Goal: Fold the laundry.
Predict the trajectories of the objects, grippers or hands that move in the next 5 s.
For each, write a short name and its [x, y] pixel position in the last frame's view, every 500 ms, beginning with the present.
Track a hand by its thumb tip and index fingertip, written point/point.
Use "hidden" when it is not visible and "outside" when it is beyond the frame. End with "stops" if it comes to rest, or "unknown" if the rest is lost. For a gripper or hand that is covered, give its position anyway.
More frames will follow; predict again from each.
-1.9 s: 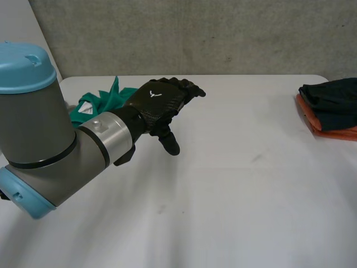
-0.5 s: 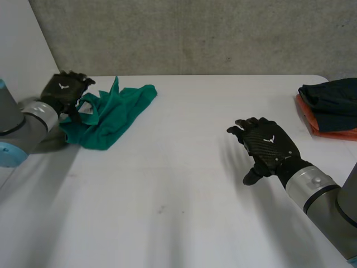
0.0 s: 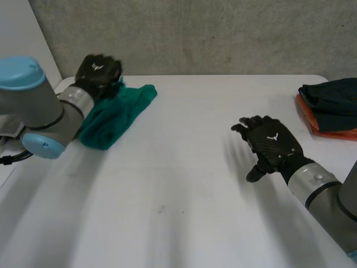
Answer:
green towel: [113, 113] [195, 159] [196, 162] [196, 165] [196, 165] [196, 165] [196, 165] [197, 165] [212, 164] [231, 163] [234, 106]
left robot hand: [113, 94]/[120, 78] [239, 183]/[261, 113] [196, 157]/[213, 107] [152, 131]/[166, 102] [167, 135]/[179, 111] [166, 129]/[175, 114] [163, 134]/[176, 109] [160, 138]/[176, 104] [172, 142]/[186, 110] [187, 145]/[199, 118] [109, 26]/[114, 22]
right robot hand: [249, 179]/[233, 128] [279, 147]/[272, 96] [267, 197]/[252, 143] [254, 247]/[231, 191] [258, 226]/[238, 190] [263, 219]/[240, 181] [259, 221]/[240, 187] [255, 223]/[240, 192] [254, 179]/[241, 152] [254, 123]/[243, 102] [286, 51]/[279, 33]

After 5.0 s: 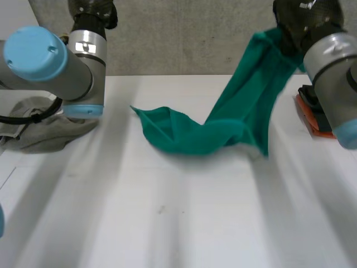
green towel: [234, 106] [237, 113] [232, 120] [191, 40] [193, 116] [195, 143] [197, 154] [199, 159] [203, 152] [204, 149] [205, 147]
left robot hand: [109, 26]/[114, 22] [185, 138]/[192, 102] [160, 94]/[165, 75] [111, 49]/[113, 34] [117, 136]/[122, 121] [107, 160]/[112, 143] [94, 160]/[102, 140] [92, 155]/[101, 129] [103, 142]/[109, 106] [108, 147]/[115, 107] [109, 152]/[117, 112]
right robot hand: [286, 51]/[279, 33] [268, 46]/[262, 22] [270, 59]/[261, 35] [278, 50]/[273, 30] [273, 145]/[264, 124] [282, 173]/[270, 150] [297, 172]/[281, 151] [299, 158]/[282, 137] [284, 128]/[269, 98] [290, 133]/[281, 94] [296, 129]/[297, 96]

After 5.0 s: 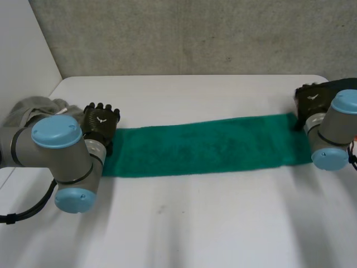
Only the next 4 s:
green towel: [205, 147] [205, 148] [214, 150] [217, 154] [213, 159] [212, 161] stops
left robot hand: [109, 152]/[117, 112] [113, 164]/[124, 120] [113, 167]/[125, 123] [112, 169]/[124, 124] [108, 168]/[121, 120] [130, 165]/[144, 120] [170, 163]/[185, 121] [173, 157]/[185, 118] [167, 150]/[175, 114]
right robot hand: [296, 129]/[297, 96] [309, 143]/[302, 100] [334, 155]/[326, 130] [310, 166]/[297, 149] [209, 173]/[190, 154] [201, 182]/[181, 154] [255, 193]/[239, 151] [266, 195]/[251, 150] [267, 195]/[252, 151]

